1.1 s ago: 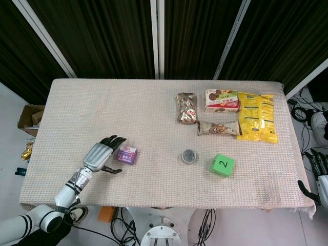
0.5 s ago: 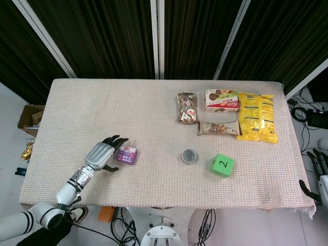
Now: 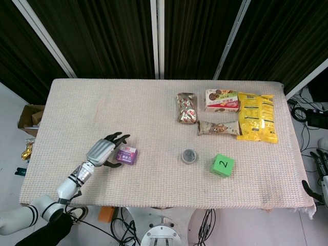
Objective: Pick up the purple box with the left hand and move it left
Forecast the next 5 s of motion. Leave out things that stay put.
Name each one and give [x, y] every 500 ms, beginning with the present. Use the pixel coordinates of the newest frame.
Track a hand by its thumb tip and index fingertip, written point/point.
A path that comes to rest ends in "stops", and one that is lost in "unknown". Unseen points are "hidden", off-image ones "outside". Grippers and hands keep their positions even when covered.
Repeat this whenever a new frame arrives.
purple box: [127, 155] [129, 156] [120, 150] [107, 148] [106, 150] [106, 150] [106, 150] [106, 150] [106, 150] [105, 149] [92, 145]
left robot hand: [121, 165]/[130, 135] [125, 163]/[132, 135] [116, 158]/[127, 132] [105, 155]/[119, 131] [104, 158]/[115, 132] [103, 160]/[116, 130] [103, 161]/[109, 129] [104, 160]/[106, 128] [106, 159]/[108, 129] [105, 157]/[109, 129] [92, 153]/[105, 129]
right robot hand: [303, 181]/[311, 152] [305, 181]/[312, 153] [305, 182]/[312, 153] [304, 182]/[311, 154] [303, 182]/[311, 154] [304, 182]/[311, 154] [304, 182]/[311, 154] [302, 183]/[308, 154] [303, 184]/[309, 154] [303, 184]/[308, 155] [301, 184]/[305, 156]

